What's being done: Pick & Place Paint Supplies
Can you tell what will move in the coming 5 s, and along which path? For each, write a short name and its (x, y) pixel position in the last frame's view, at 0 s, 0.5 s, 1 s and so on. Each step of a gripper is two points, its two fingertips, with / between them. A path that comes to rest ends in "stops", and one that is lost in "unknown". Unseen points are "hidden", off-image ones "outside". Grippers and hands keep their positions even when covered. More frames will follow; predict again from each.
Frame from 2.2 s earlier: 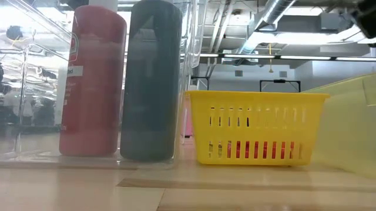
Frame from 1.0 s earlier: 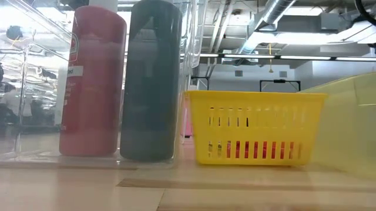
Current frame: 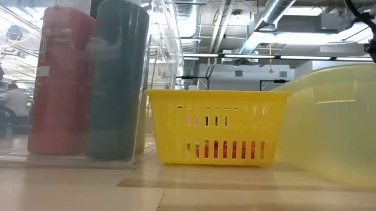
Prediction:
robot's left gripper: (126, 34)/(126, 34) (126, 34)/(126, 34) (126, 34)/(126, 34) (127, 34)/(127, 34) (138, 25)/(138, 25) (152, 41)/(152, 41) (185, 50)/(185, 50) (193, 41)/(197, 40) (203, 53)/(211, 50) (196, 78)/(203, 74) (191, 82)/(197, 79)
robot's right gripper: outside outside outside (359, 78)/(359, 78) (293, 62)/(293, 62) (260, 73)/(260, 73) (251, 64)/(251, 64) (249, 61)/(249, 61) (249, 59)/(249, 59) (249, 56)/(249, 56) (251, 55)/(251, 55)

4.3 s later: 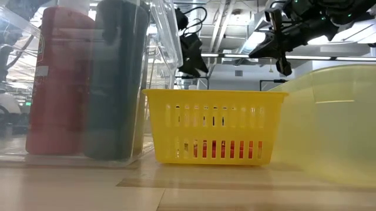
pink paint bottle: (191, 113) (191, 113) (191, 113) (191, 113) (193, 105) (187, 72) (179, 30) (161, 8) hidden hidden hidden
robot's left gripper: (201, 72)/(209, 68) (192, 81)/(198, 79) (193, 86)/(200, 84) (192, 90)/(197, 88) (194, 88)/(197, 87) (186, 52)/(188, 50) (174, 1)/outside outside outside outside (139, 8)/(144, 0)
robot's right gripper: (249, 57)/(249, 57) (250, 55)/(250, 55) (252, 53)/(252, 53) (254, 52)/(254, 52) (254, 52)/(254, 52) (254, 52)/(254, 52) (254, 53)/(254, 53) (256, 56)/(256, 56) stops

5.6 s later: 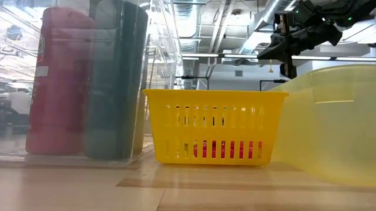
robot's left gripper: (135, 34)/(140, 28) (126, 35)/(130, 28) (122, 39)/(129, 26) (120, 25)/(126, 6) (130, 12)/outside outside outside (144, 25)/(148, 22) (142, 46)/(141, 44) (146, 51)/(145, 51) (148, 70)/(149, 69)
robot's right gripper: (257, 58)/(257, 58) (257, 58)/(257, 58) (257, 58)/(257, 58) (257, 58)/(257, 58) (257, 58)/(257, 58) (256, 56)/(256, 56) (253, 47)/(253, 49) (249, 33)/(248, 38) (244, 30)/(245, 34) (242, 21)/(242, 25) (243, 22)/(243, 27)

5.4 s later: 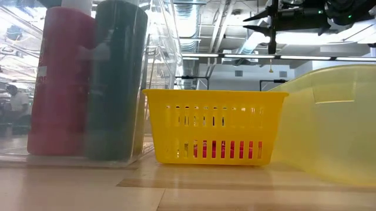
robot's left gripper: (142, 85)/(147, 83) (141, 101)/(149, 95) (138, 117)/(147, 111) (141, 118)/(150, 112) (147, 119)/(154, 115) (142, 125)/(148, 122) (138, 129)/(140, 128) (136, 129)/(139, 129) (139, 109)/(143, 108) (147, 119)/(154, 117) (147, 130)/(152, 130)
robot's right gripper: (243, 22)/(243, 26) (243, 22)/(243, 26) (243, 21)/(243, 26) (242, 20)/(241, 24) (241, 19)/(241, 23) (241, 18)/(241, 23) (241, 18)/(241, 23) (240, 16)/(240, 20) stops

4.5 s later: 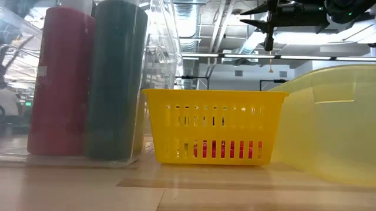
robot's left gripper: (147, 119)/(154, 117) (147, 130)/(152, 130) (149, 131)/(149, 131) (153, 117)/(153, 117) (174, 85)/(174, 85) (197, 40)/(197, 39) outside outside outside stops
robot's right gripper: (240, 16)/(239, 21) (239, 15)/(239, 19) (239, 15)/(239, 19) (239, 14)/(239, 19) (239, 14)/(239, 19) (240, 4)/(239, 9) outside outside outside outside outside

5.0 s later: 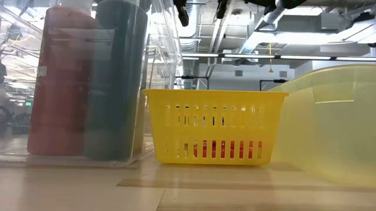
robot's left gripper: outside outside outside outside outside outside outside (167, 0)/outside stops
robot's right gripper: outside outside outside outside (201, 8)/(201, 9) (222, 37)/(223, 38) (256, 43)/(257, 43) (300, 36)/(301, 37) (319, 47)/(320, 48) (308, 61)/(309, 62) (326, 90)/(327, 90)

